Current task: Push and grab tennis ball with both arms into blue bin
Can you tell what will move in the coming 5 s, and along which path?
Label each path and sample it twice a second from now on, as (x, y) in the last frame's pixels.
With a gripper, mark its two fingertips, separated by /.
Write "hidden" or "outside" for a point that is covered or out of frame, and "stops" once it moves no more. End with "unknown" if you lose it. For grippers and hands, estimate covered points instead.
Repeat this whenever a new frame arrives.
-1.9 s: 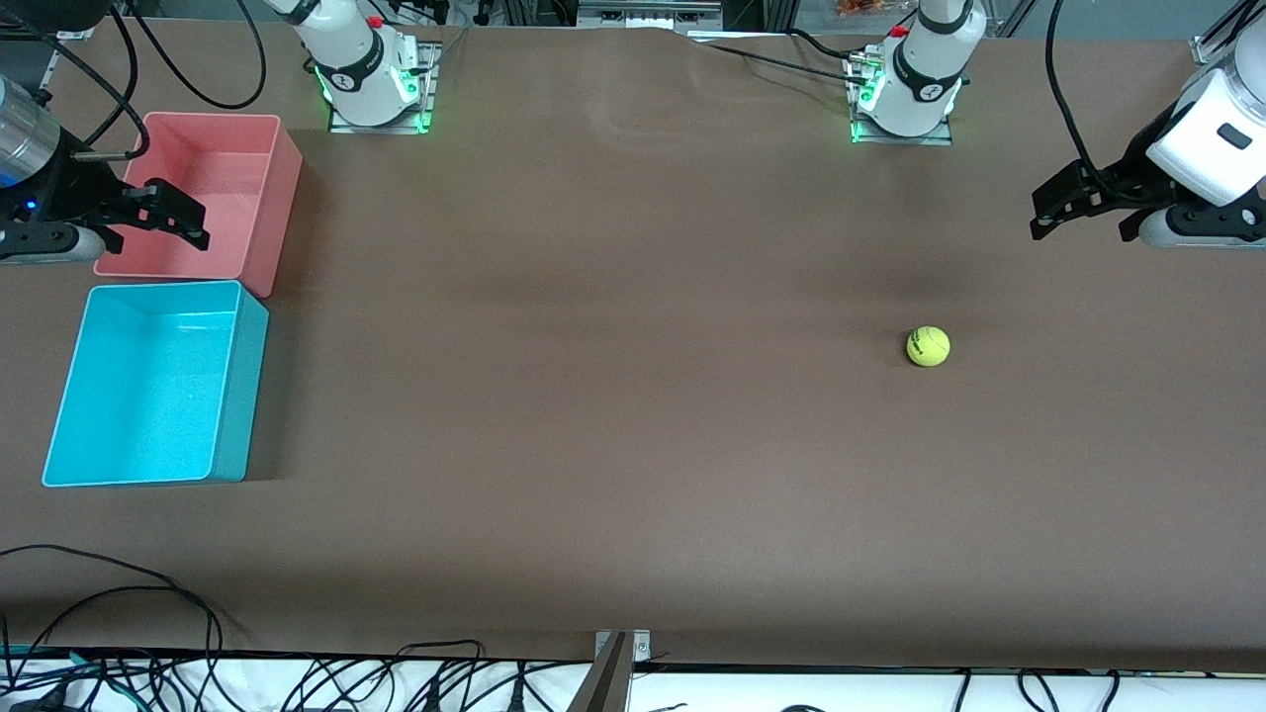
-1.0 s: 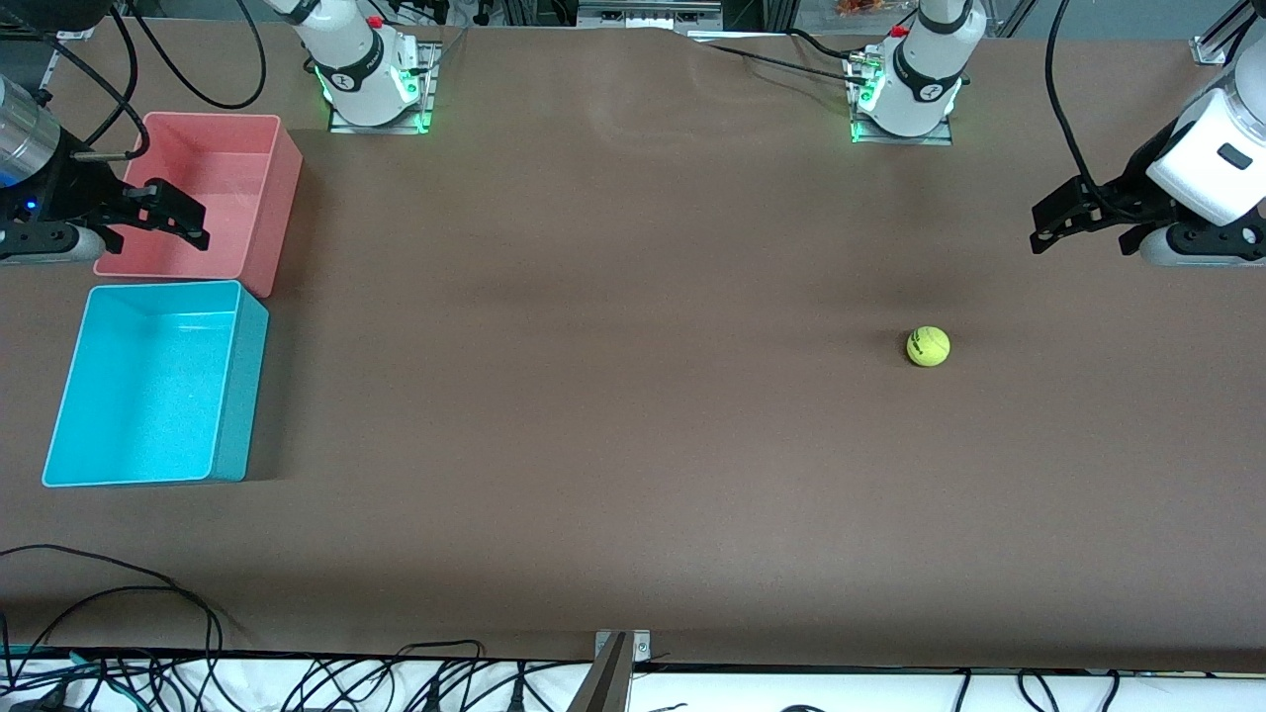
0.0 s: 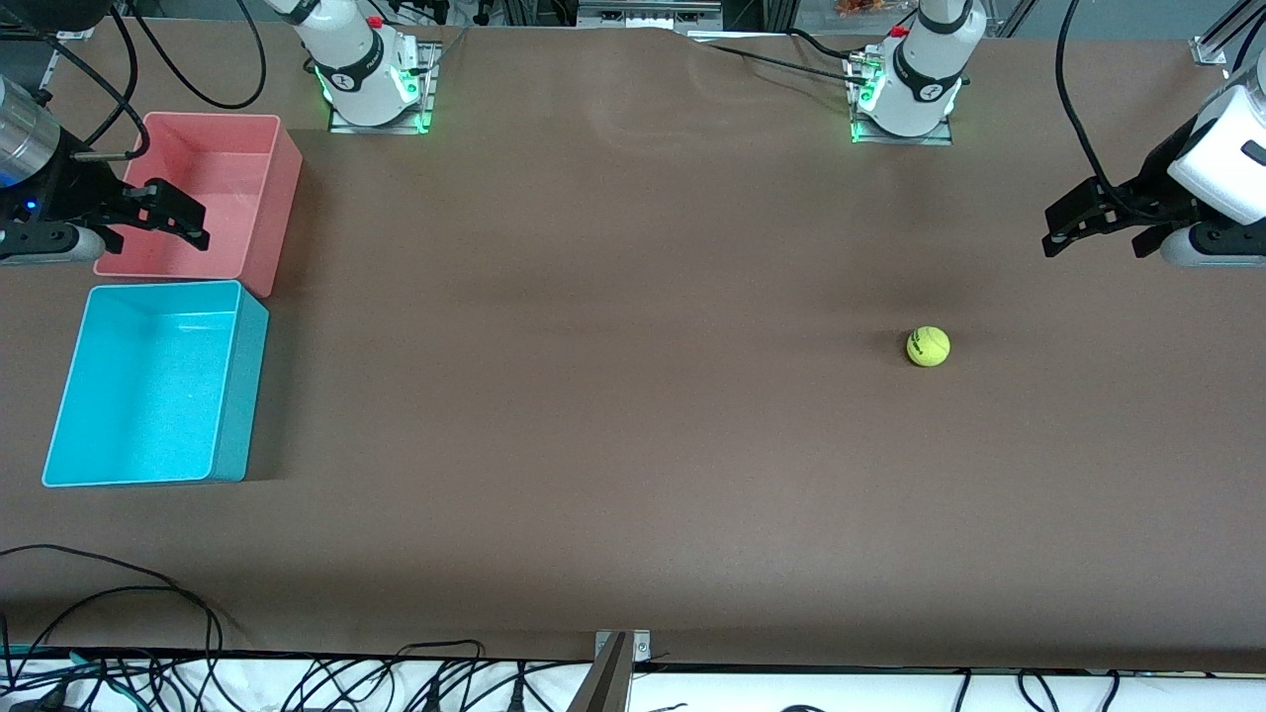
robot's left gripper: (1049, 247)/(1132, 247) (1052, 248)/(1135, 248) (1053, 248)/(1136, 248) (1053, 248)/(1136, 248) (1053, 248)/(1136, 248) (1073, 251)/(1155, 248) (1065, 255)/(1146, 252) (1040, 275)/(1117, 272) (1004, 313)/(1073, 311) (970, 331)/(1031, 327) (941, 319)/(997, 316)

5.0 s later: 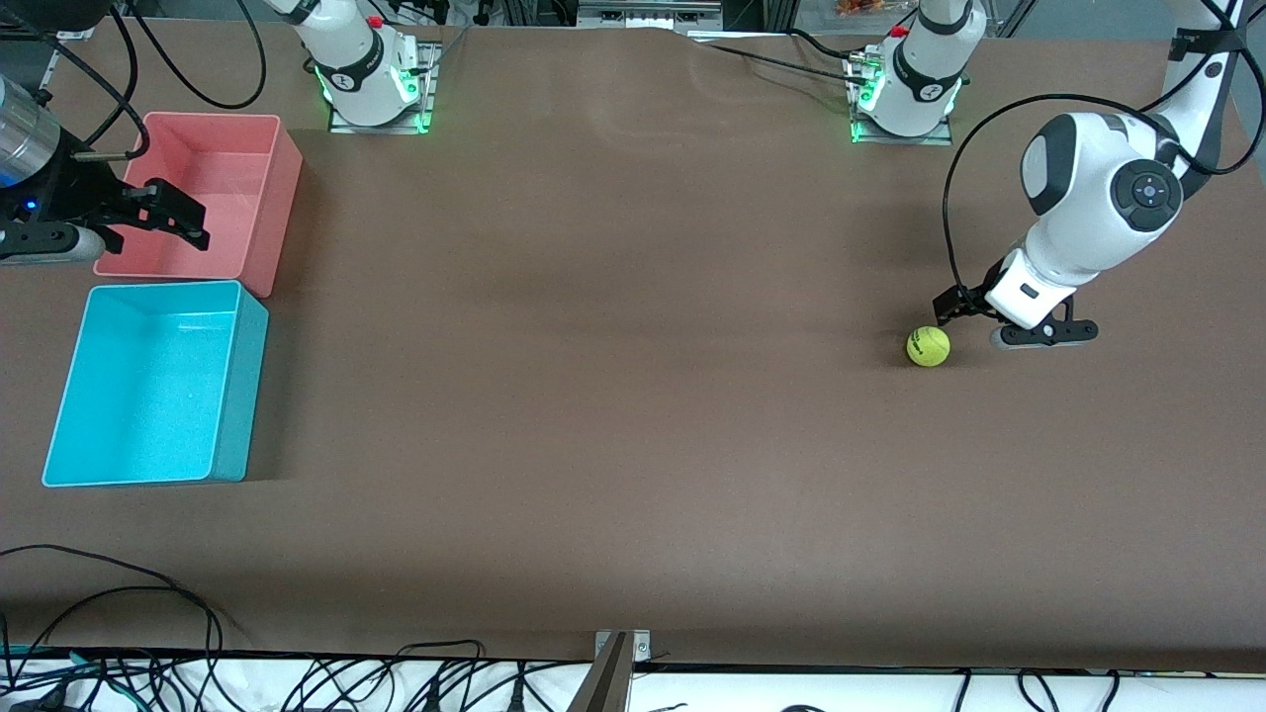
yellow tennis ball: (928, 346) (928, 346) (928, 346) (928, 346) (928, 346) (928, 346) hidden (858, 301) (856, 290) stops
robot's left gripper: (941, 319)/(996, 316) (946, 313)/(982, 312) (963, 316)/(963, 316) (967, 332)/(967, 332) (973, 344)/(973, 344) (961, 358)/(962, 358) (876, 370)/(876, 370) (878, 374)/(878, 374) (883, 339)/(883, 340) (895, 308)/(895, 308) (894, 287)/(895, 288)

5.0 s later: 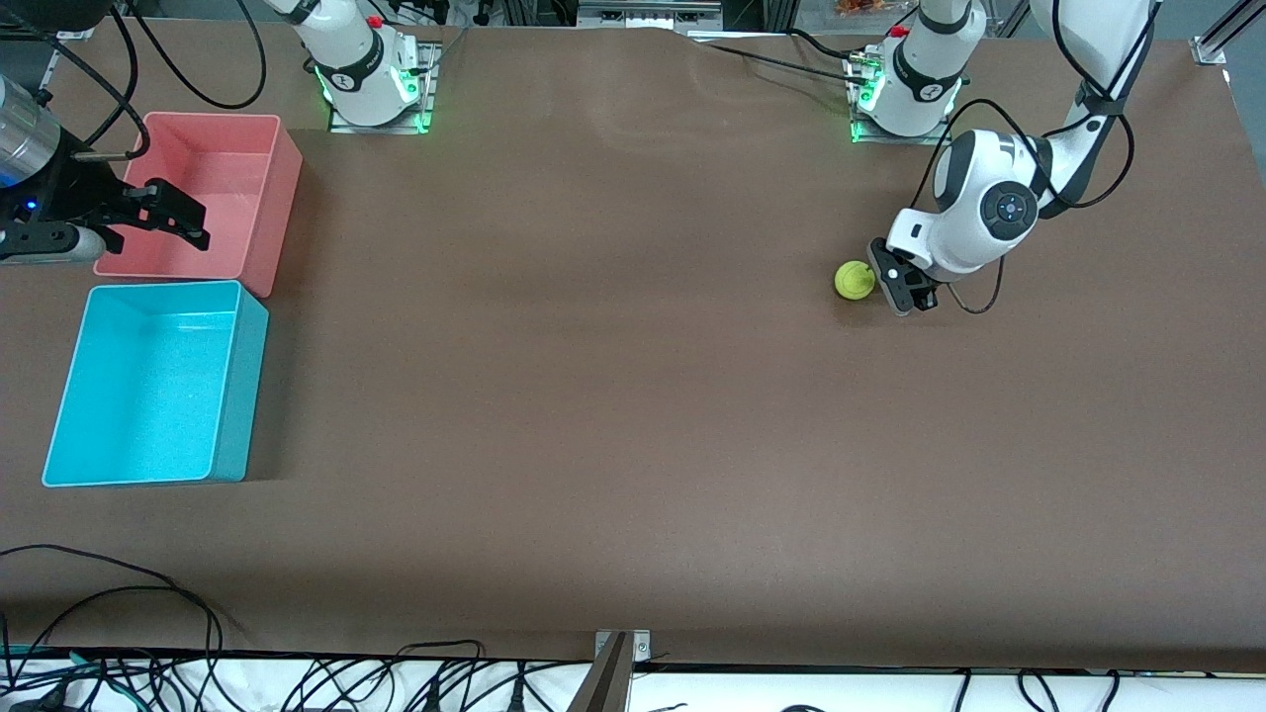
yellow tennis ball: (855, 281) (820, 284) (736, 291) (620, 301) (521, 305) (443, 303) (384, 296) (348, 298) (330, 299) stops
robot's left gripper: (894, 288)/(895, 288) (881, 284)/(881, 284) (795, 291)/(795, 292) (851, 315)/(852, 315) (913, 312)/(913, 312) (985, 272)/(986, 273) (1069, 226)/(1070, 226) (1074, 175)/(1107, 179) (1058, 165)/(1142, 175) (1032, 178)/(1115, 182) (1036, 209)/(1118, 212)
robot's right gripper: (124, 246)/(202, 243) (124, 246)/(202, 243) (124, 246)/(202, 243) (124, 246)/(202, 243) (124, 246)/(202, 243) (124, 246)/(202, 243) (124, 246)/(202, 243) (124, 246)/(202, 243) (182, 231)/(257, 223) (247, 248)/(315, 236) (278, 257)/(338, 248)

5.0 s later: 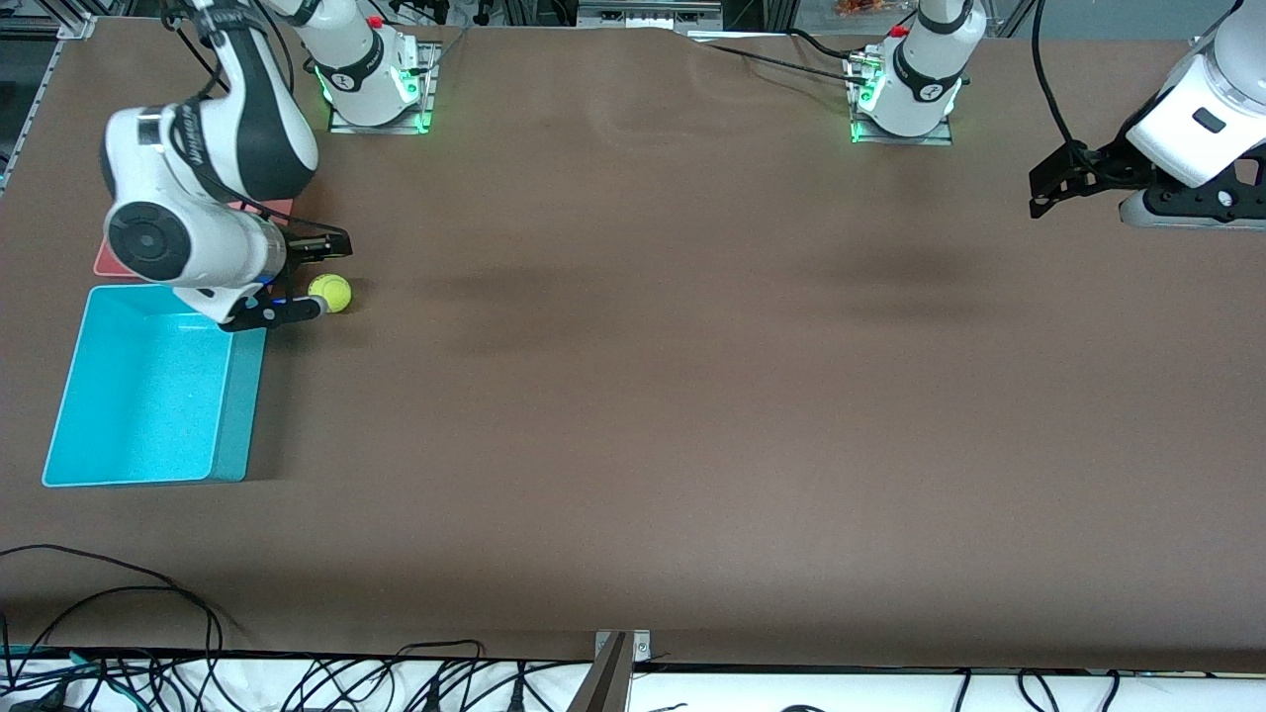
yellow tennis ball: (330, 293) (330, 293) (330, 293) (330, 294) (313, 297) (223, 304) (198, 318) (211, 320) (229, 332) stops
robot's right gripper: (277, 259)/(337, 250) (288, 272)/(342, 263) (299, 287)/(350, 278) (305, 292)/(347, 286) (289, 293)/(326, 287) (199, 306)/(238, 293) (176, 319)/(212, 304) (184, 323)/(226, 303) (168, 327)/(215, 304) (124, 311)/(179, 280) (166, 316)/(231, 290)

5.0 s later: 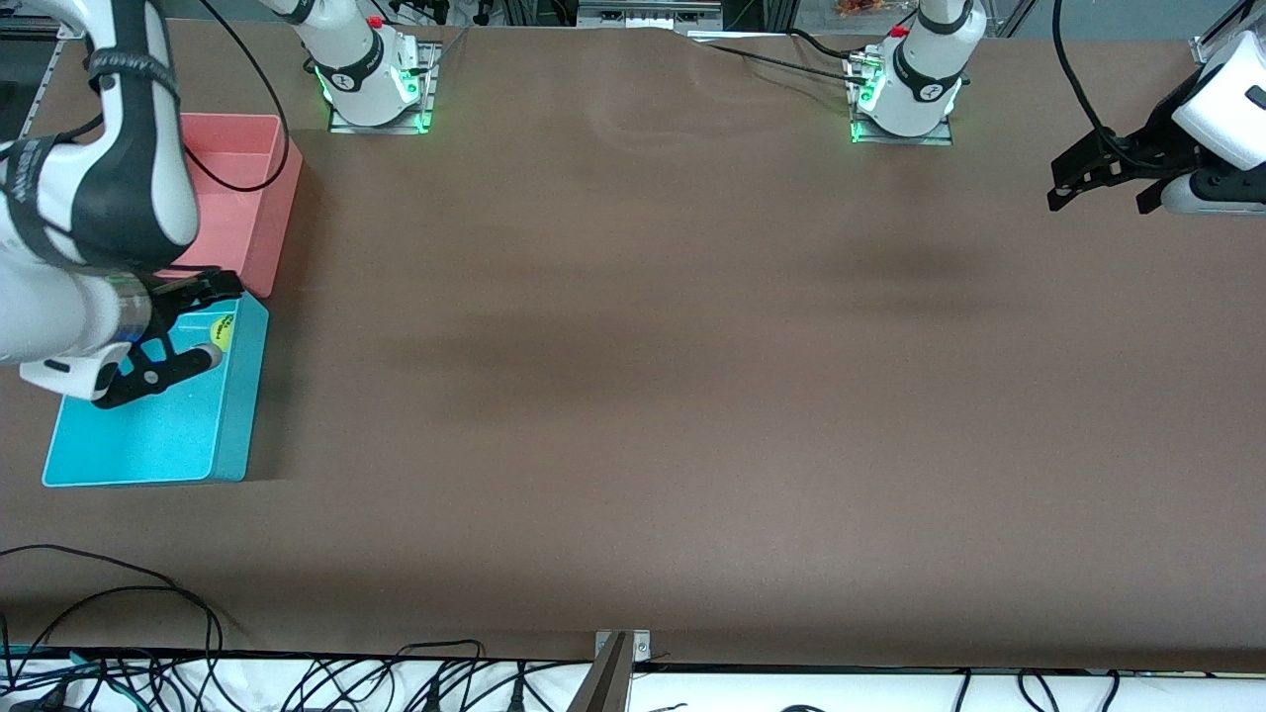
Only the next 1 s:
robot's right gripper: (168, 314)/(233, 289) (149, 275)/(223, 273) (89, 215)/(166, 218)

